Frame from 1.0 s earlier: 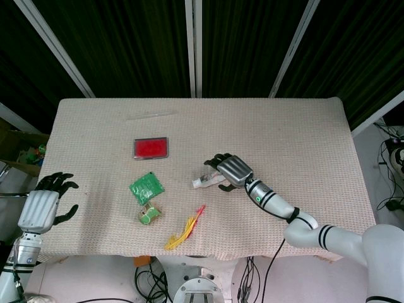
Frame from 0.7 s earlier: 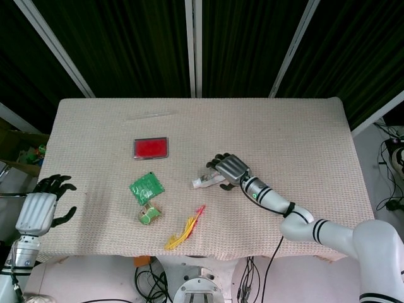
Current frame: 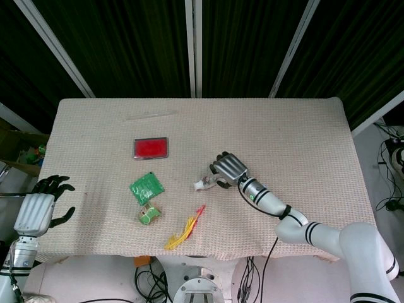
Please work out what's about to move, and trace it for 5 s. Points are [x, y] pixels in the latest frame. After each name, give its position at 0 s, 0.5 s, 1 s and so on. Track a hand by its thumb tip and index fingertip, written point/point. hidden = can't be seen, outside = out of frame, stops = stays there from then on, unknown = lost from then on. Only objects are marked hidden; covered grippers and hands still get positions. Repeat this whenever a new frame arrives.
white toothpaste tube: [217, 179] [215, 182] [214, 175] [205, 169] [196, 172] [192, 170] stops
left robot hand: [74, 208]/[74, 189] [72, 209]/[73, 190] [93, 191]/[96, 172] [146, 178]/[152, 159] [163, 176]/[170, 158] [170, 170]/[172, 151] [170, 168]/[170, 150] [174, 169]/[174, 150] [174, 167]/[172, 151] [172, 165]/[170, 154] [172, 164]/[169, 153]
right robot hand: [217, 182]/[211, 170] [215, 184]/[213, 176] [215, 180]/[217, 173] [203, 174]/[209, 168] [196, 176]/[201, 169] [192, 174]/[196, 168] stops

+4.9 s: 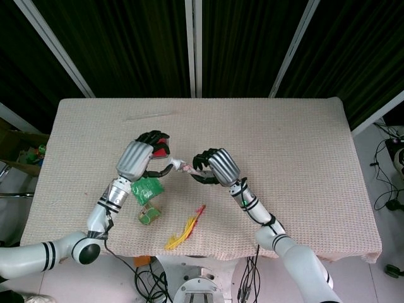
white toothpaste tube: [192, 170] [193, 170] [193, 170] [193, 174] [193, 177] [193, 181] [194, 183] [194, 184] [208, 174] [217, 172] [220, 174]
left robot hand: [172, 165]/[169, 153] [171, 163]/[169, 153] [169, 160]/[167, 151] [168, 160]/[168, 146] [167, 162]/[168, 145] [165, 163]/[167, 146] [167, 165]/[170, 150] [168, 165]/[172, 152] [146, 163]/[147, 145] [140, 166]/[140, 147] [134, 163]/[134, 145]
right robot hand: [191, 175]/[195, 169] [191, 175]/[196, 169] [192, 175]/[196, 170] [192, 179]/[196, 172] [193, 182]/[196, 175] [194, 186]/[198, 179] [195, 187]/[198, 181] [195, 188]/[198, 182] [209, 179]/[213, 174] [218, 176]/[219, 170] [222, 177]/[223, 171]

